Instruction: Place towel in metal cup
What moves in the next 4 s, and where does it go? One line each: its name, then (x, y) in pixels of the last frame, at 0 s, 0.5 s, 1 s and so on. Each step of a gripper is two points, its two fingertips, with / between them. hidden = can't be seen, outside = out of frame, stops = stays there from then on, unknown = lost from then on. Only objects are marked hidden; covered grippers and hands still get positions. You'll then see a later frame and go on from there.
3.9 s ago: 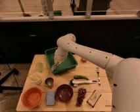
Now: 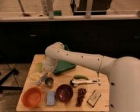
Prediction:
blue-gray towel: (42, 79) (41, 80) (41, 81) (43, 81) (45, 82) (46, 81) (46, 81) (44, 81) (43, 81)
robot's right gripper: (46, 75)/(45, 74) (44, 75)/(43, 74) (46, 77)/(45, 76) (48, 80)/(47, 79) (49, 79)/(48, 79) (51, 79)/(50, 78) (51, 78)/(50, 77) (52, 81)/(47, 74) (54, 84)/(45, 72)

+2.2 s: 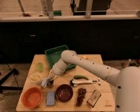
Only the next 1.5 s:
robot's right gripper: (50, 79)/(49, 78) (51, 78)/(51, 78) (51, 79)/(49, 76) (53, 83)/(46, 73)

